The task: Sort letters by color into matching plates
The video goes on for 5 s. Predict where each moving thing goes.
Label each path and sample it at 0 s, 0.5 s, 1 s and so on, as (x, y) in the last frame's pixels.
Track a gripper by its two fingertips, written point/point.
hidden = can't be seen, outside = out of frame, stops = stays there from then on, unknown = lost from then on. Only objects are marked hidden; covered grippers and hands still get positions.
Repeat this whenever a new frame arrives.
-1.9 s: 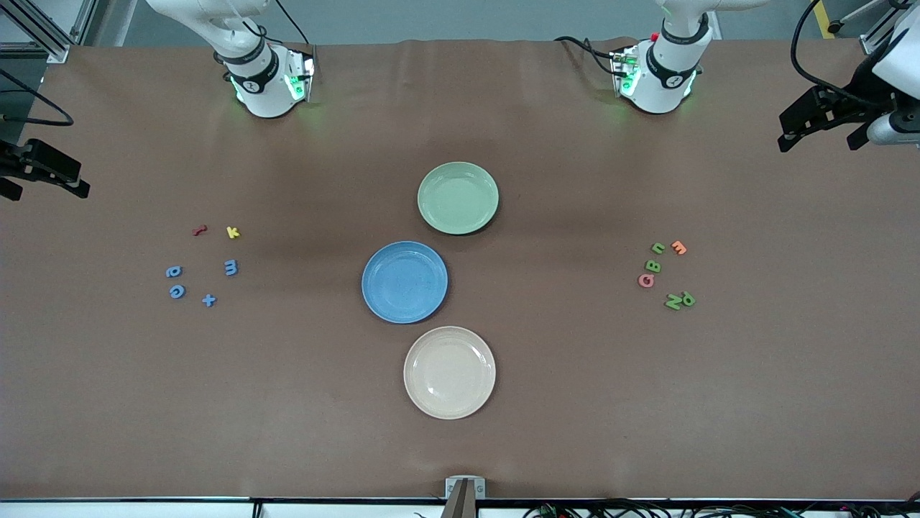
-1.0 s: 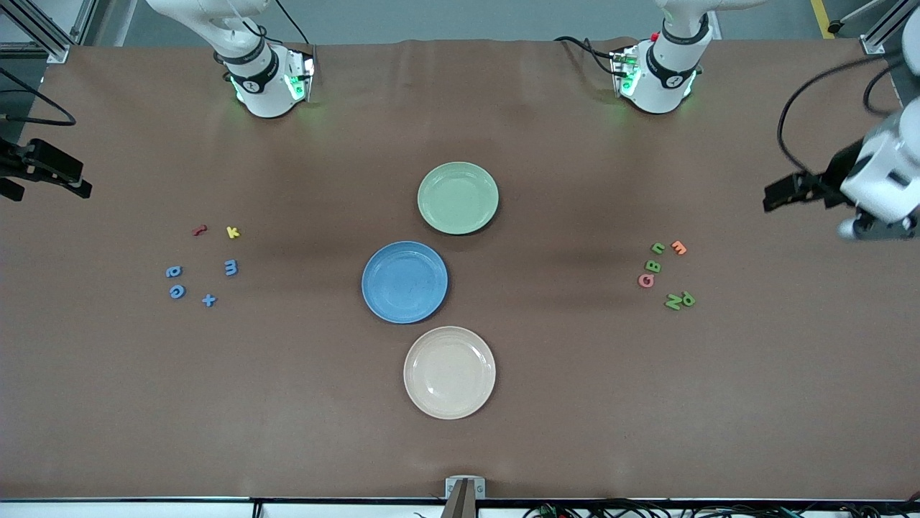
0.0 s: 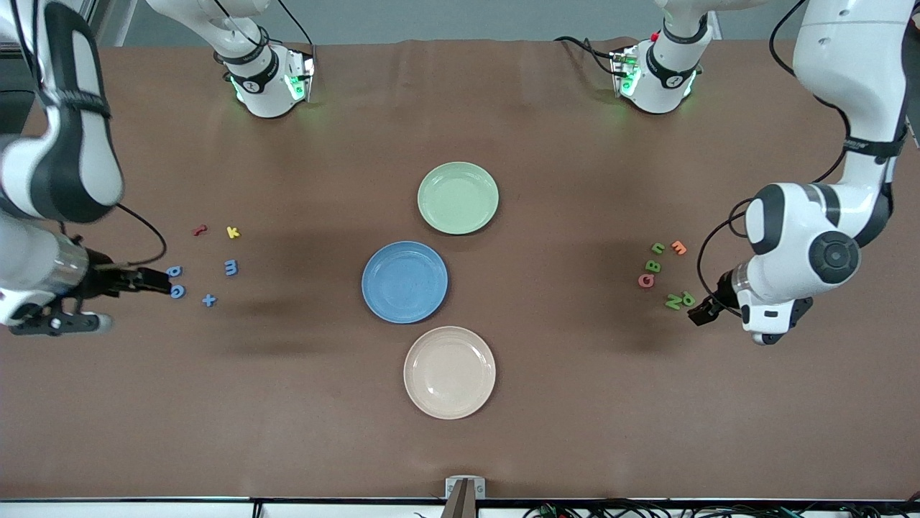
green letter N: (673, 302) (673, 302) (673, 302) (673, 302) hidden hidden hidden (509, 230) (486, 212) (466, 196) (466, 196)
robot's left gripper: (692, 315)/(718, 288) (681, 315)/(696, 282) (675, 310)/(687, 282) (669, 311)/(679, 290) (666, 310)/(671, 298) (667, 310)/(673, 299) (636, 295)/(644, 285) (541, 254)/(550, 245) (479, 213)/(488, 204) (457, 194)/(467, 184) (472, 228)/(494, 202)
robot's right gripper: (122, 294)/(170, 291) (165, 311)/(205, 303) (181, 305)/(218, 298) (191, 303)/(225, 297) (196, 303)/(221, 298) (202, 301)/(215, 299) (203, 301)/(216, 299) (221, 293)/(235, 291) (297, 275)/(311, 275) (365, 257)/(378, 259) (407, 260)/(419, 263)

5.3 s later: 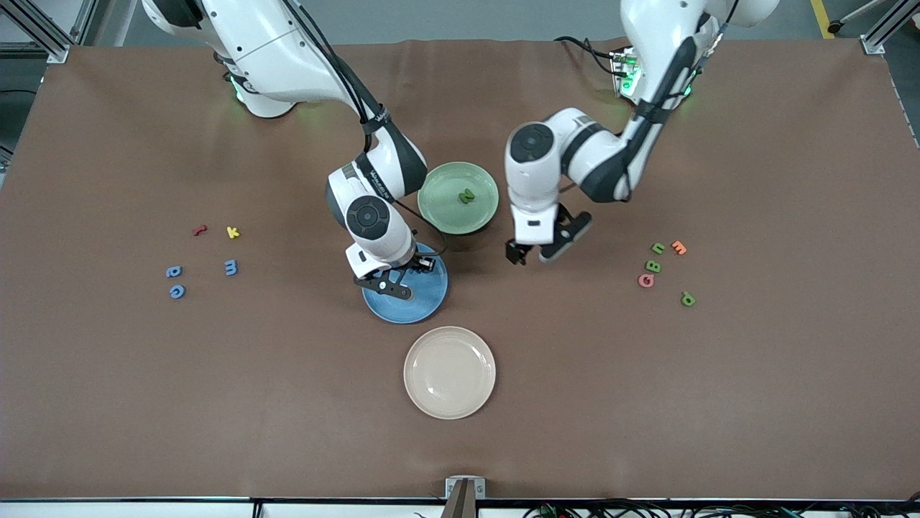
robot's left gripper: (523, 262)/(551, 238) (609, 296)/(643, 278) (675, 310)/(709, 293) (689, 312)/(715, 295) (677, 309)/(696, 295) (682, 308)/(695, 298) (683, 309)/(691, 303) (624, 297)/(632, 291) (547, 265)/(554, 258) (484, 216)/(491, 209) (453, 194)/(460, 186)
robot's right gripper: (407, 265)/(420, 268) (391, 259)/(420, 268) (315, 270)/(353, 275) (231, 285)/(269, 279) (214, 286)/(250, 275) (198, 285)/(232, 272) (210, 279)/(240, 267) (219, 278)/(237, 270) (222, 277)/(232, 273) (224, 277)/(234, 273) (244, 280)/(254, 276)

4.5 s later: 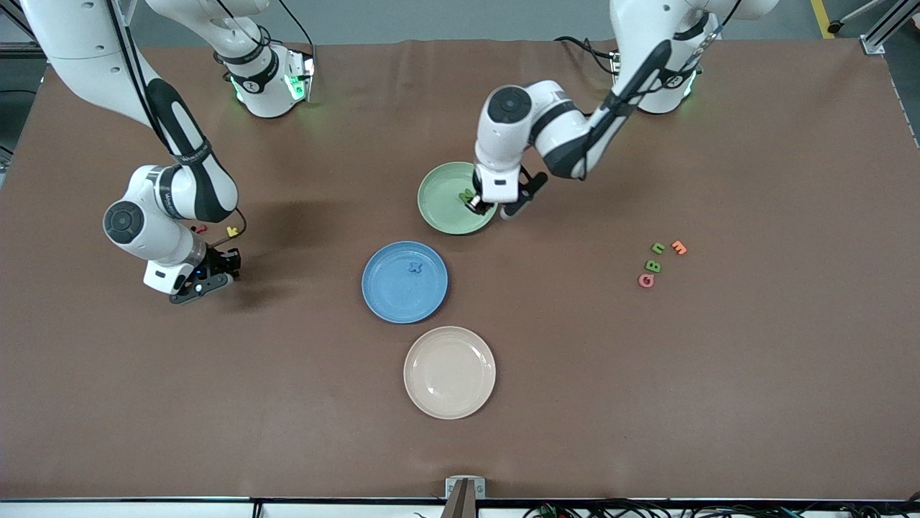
robot's left gripper: (481, 213)/(488, 206) (452, 194)/(459, 186) (454, 218)/(473, 194) (524, 256)/(547, 227) (621, 277)/(641, 244) (662, 270)/(684, 242) (654, 259)/(689, 250) (640, 264)/(672, 269) (646, 260)/(672, 268) (640, 261)/(664, 269) (641, 262)/(662, 269)
robot's right gripper: (225, 277)/(235, 273) (245, 279)/(256, 276) (293, 279)/(304, 278) (370, 279)/(381, 280) (386, 287)/(397, 288) (371, 279)/(400, 284) (319, 268)/(359, 276) (223, 280)/(264, 282) (129, 295)/(171, 288) (123, 308)/(164, 295) (142, 306)/(179, 291)

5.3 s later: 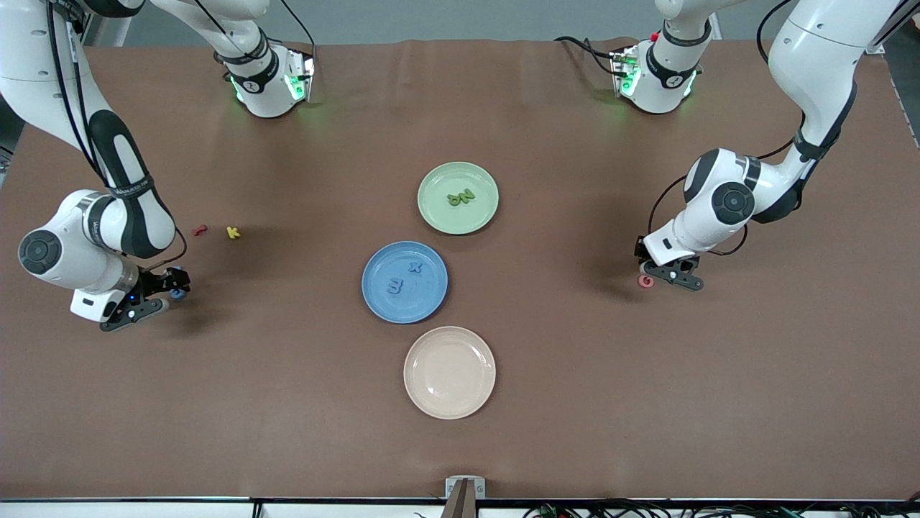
round blue letter G: (177, 291) (177, 291) hidden hidden hidden hidden hidden hidden (407, 301) stops
robot's left gripper: (641, 262)/(661, 268) (644, 264)/(659, 269) (649, 268)/(663, 272) (621, 261)/(635, 264) (565, 240)/(579, 241) (504, 203)/(517, 202) (476, 186)/(489, 184) (463, 191)/(475, 187) (459, 194)/(472, 190) (453, 197)/(476, 189) (480, 223)/(513, 209)
robot's right gripper: (150, 304)/(186, 289) (158, 301)/(190, 286) (168, 298)/(182, 291) (168, 297)/(181, 291) (171, 303)/(184, 296) (199, 304)/(213, 297) (307, 281)/(322, 279) (400, 269)/(414, 270) (402, 291)/(416, 292) (402, 295)/(419, 296) (378, 289)/(416, 293)

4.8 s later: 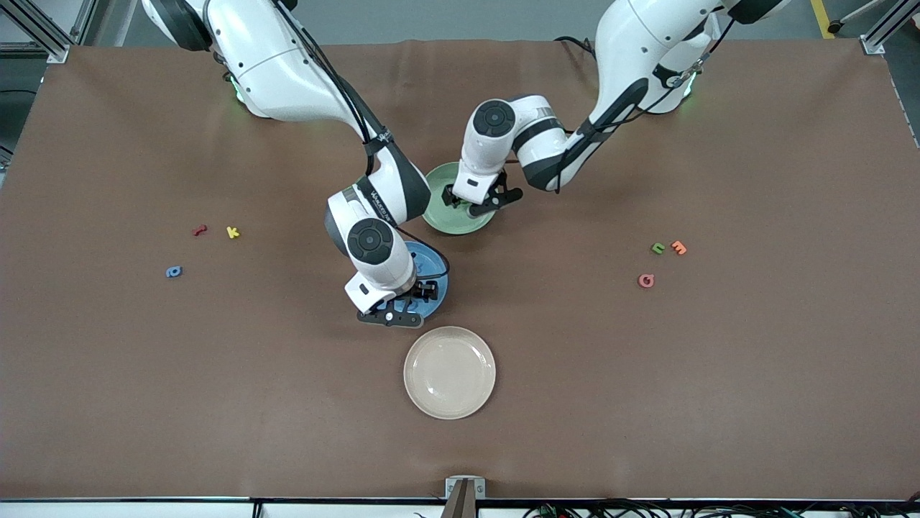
robot's left gripper: (455, 206)/(487, 193) (510, 235)/(545, 220) (574, 248)/(605, 226) (626, 256)/(649, 231) (657, 258)/(674, 236) (661, 260)/(675, 240) (653, 257)/(666, 238) (652, 257)/(665, 240) (654, 255)/(659, 248) (629, 254)/(635, 247) (548, 223)/(554, 216)
robot's right gripper: (395, 295)/(426, 298) (322, 288)/(365, 290) (208, 291)/(250, 287) (142, 297)/(181, 287) (147, 282)/(184, 272) (150, 276)/(186, 266) (157, 280)/(191, 269) (163, 279)/(185, 272) (166, 278)/(182, 273) stops

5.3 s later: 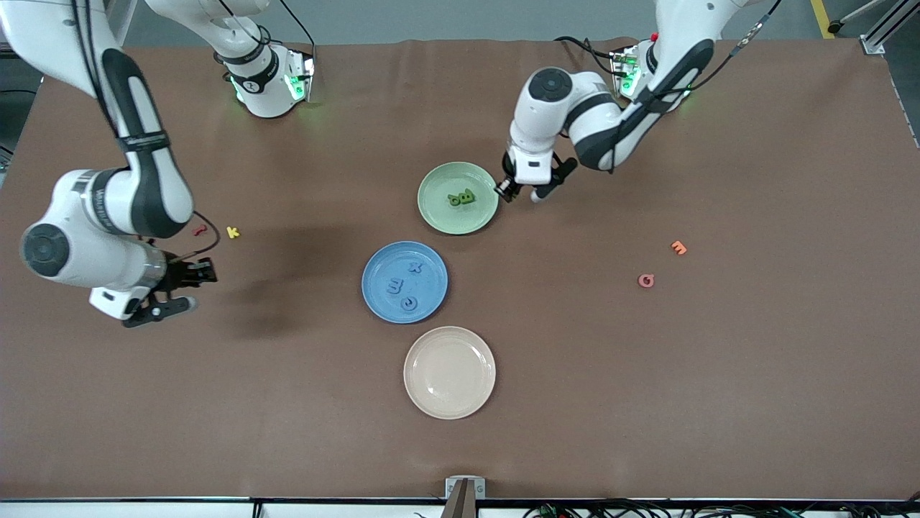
green letter u: hidden (479, 170) (473, 178) (467, 187) (461, 196) hidden hidden hidden (460, 199) stops
robot's left gripper: (505, 199)/(512, 193) (475, 176)/(482, 170) (463, 193)/(469, 187) (462, 195)/(468, 188) (459, 198)/(466, 192) (458, 202)/(471, 189) (460, 213)/(482, 188) (503, 251)/(530, 224) (572, 301)/(604, 274) (643, 331)/(683, 309) (731, 309)/(783, 295)
robot's right gripper: (200, 282)/(215, 277) (290, 261)/(306, 260) (359, 254)/(374, 256) (385, 262)/(400, 264) (386, 267)/(400, 269) (377, 263)/(407, 267) (330, 208)/(373, 215) (235, 166)/(282, 171) (135, 181)/(182, 181) (80, 183)/(131, 182) (43, 192)/(99, 191)

